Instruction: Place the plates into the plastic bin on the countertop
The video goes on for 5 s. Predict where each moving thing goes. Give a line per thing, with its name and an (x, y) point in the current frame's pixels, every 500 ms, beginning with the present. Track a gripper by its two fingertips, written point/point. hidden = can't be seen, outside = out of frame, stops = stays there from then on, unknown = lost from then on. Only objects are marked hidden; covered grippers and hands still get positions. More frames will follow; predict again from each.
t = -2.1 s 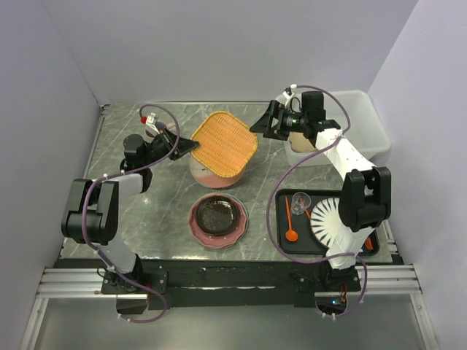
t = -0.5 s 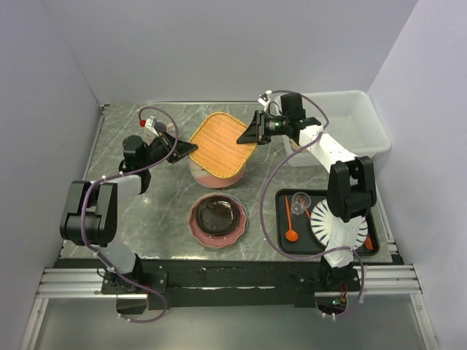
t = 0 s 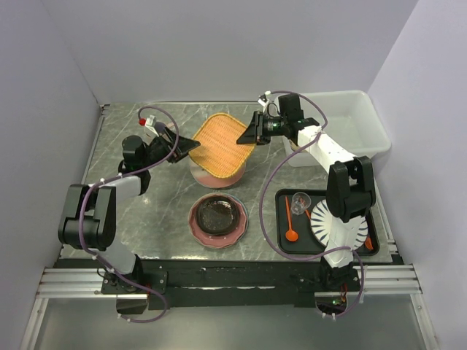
orange woven square plate: (222, 145) (223, 145) (225, 142) (250, 128) (273, 122) (289, 119) (300, 118) (311, 117) (316, 116) (317, 117) (315, 124)
robot's left gripper: (194, 149)/(199, 143) (192, 152)/(199, 145) (188, 154)/(198, 146) (187, 155)/(197, 148) (188, 155)/(198, 148) (188, 155)/(198, 148) (189, 156)/(198, 148) stops
robot's right gripper: (238, 142)/(239, 143) (238, 142)/(240, 143) (239, 139)/(242, 140) (262, 128)/(264, 129) (293, 122)/(295, 124) (304, 122)/(306, 124) (312, 122)/(314, 125) (324, 124)/(325, 126) (328, 123)/(330, 125) (330, 123)/(332, 125) (326, 130)/(328, 132)

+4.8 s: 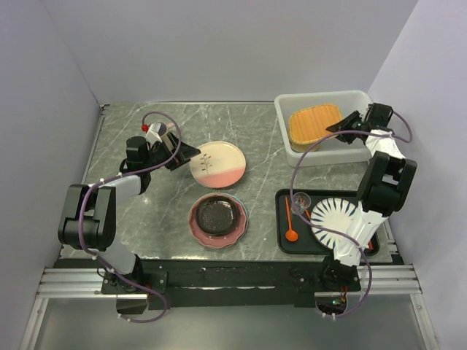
orange woven square plate: (316, 124) (312, 124) (310, 127) (310, 130) stops
robot's left gripper: (190, 159)/(200, 151) (190, 159)/(200, 151) (191, 160)/(200, 151) (191, 160)/(200, 152) (191, 160)/(200, 152) (190, 162)/(200, 153) (187, 163)/(199, 154) (185, 166)/(198, 157) (189, 173)/(198, 166) stops
robot's right gripper: (327, 129)/(329, 132) (323, 128)/(325, 131) (319, 129)/(322, 131) (319, 129)/(329, 137) (327, 133)/(341, 144) (333, 113)/(349, 126) (316, 112)/(332, 123) (302, 108)/(318, 117) (266, 119)/(281, 125) (252, 144)/(267, 150) (236, 166)/(250, 171)

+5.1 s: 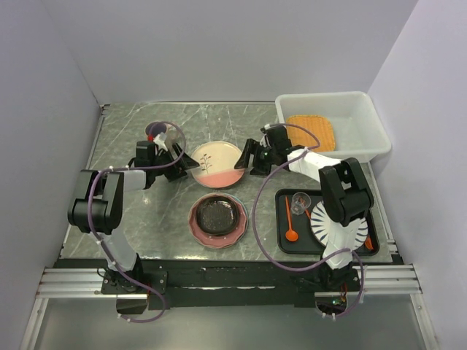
robot's left gripper: (187, 173)/(198, 164) (184, 172)/(198, 162) (184, 172)/(197, 163) (184, 172)/(197, 162) (184, 172)/(197, 162) (184, 172)/(197, 162) (195, 172)/(200, 169) (200, 168)/(200, 168) (200, 168)/(200, 168) (198, 163)/(198, 163) (198, 160)/(198, 160)
robot's right gripper: (236, 167)/(250, 172) (234, 166)/(248, 173) (234, 167)/(245, 174) (235, 165)/(237, 166) (236, 166)/(237, 167) (241, 164)/(244, 166) (241, 164)/(244, 166) (244, 164)/(251, 168) (246, 161)/(261, 167) (245, 159)/(260, 166) (242, 158)/(254, 165)

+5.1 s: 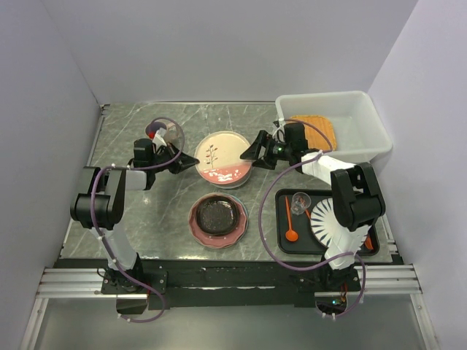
cream and pink plate with twig motif: (223, 157) (224, 158) (224, 158) (225, 160) (226, 163) (227, 163) (232, 151) (247, 133) (276, 119) (290, 113) (306, 110)
robot's left gripper: (198, 161)/(198, 161) (199, 160)/(199, 160) (199, 161)/(199, 161) (198, 163)/(201, 160) (193, 160)/(203, 153) stops
robot's right gripper: (241, 156)/(253, 164) (242, 158)/(247, 162) (242, 157)/(244, 159) (242, 158)/(244, 159) (243, 159)/(244, 160) (243, 158)/(244, 160) (242, 150)/(244, 151) (266, 129)/(267, 131) (292, 120)/(293, 122) (305, 115)/(306, 117) (324, 112)/(325, 114)

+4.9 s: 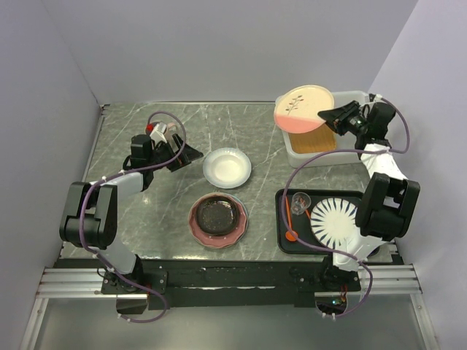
cream and pink plate with twig motif: (304, 109) (312, 110) (316, 118) (317, 125) (315, 128) (315, 129) (315, 132) (315, 133) (319, 135) (323, 137) (324, 137)
robot's left gripper: (191, 161)/(202, 154) (191, 161)/(202, 154) (191, 161)/(202, 154) (191, 162)/(202, 154) (191, 163)/(202, 156) (190, 165)/(202, 157) (190, 165)/(202, 158) (184, 168)/(199, 160) (188, 170)/(202, 162) (191, 174)/(205, 167) (199, 173)/(213, 166)
robot's right gripper: (320, 113)/(320, 115) (327, 114)/(328, 116) (331, 120)/(331, 123) (329, 130)/(330, 132) (327, 131)/(328, 133) (328, 130)/(329, 134) (323, 131)/(333, 144) (322, 133)/(338, 146) (331, 123)/(349, 137) (326, 117)/(345, 130) (319, 108)/(339, 121)

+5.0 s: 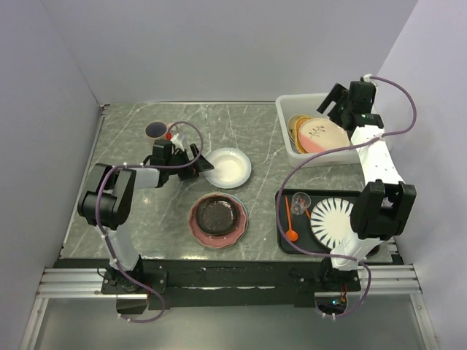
robot's left gripper: (199, 174)/(213, 167) (208, 172)/(213, 169) (215, 168)/(215, 168) (214, 171)/(214, 171) (210, 167)/(210, 167) (208, 161)/(209, 161) (209, 161)/(209, 161) (208, 161)/(208, 161) (204, 163)/(208, 160) (199, 162)/(209, 156) (197, 164)/(208, 156)
robot's right gripper: (321, 109)/(340, 122) (309, 111)/(328, 123) (307, 106)/(326, 118) (286, 111)/(304, 120) (256, 130)/(274, 136) (239, 147)/(255, 151) (235, 155)/(247, 158) (238, 158)/(238, 158) stops

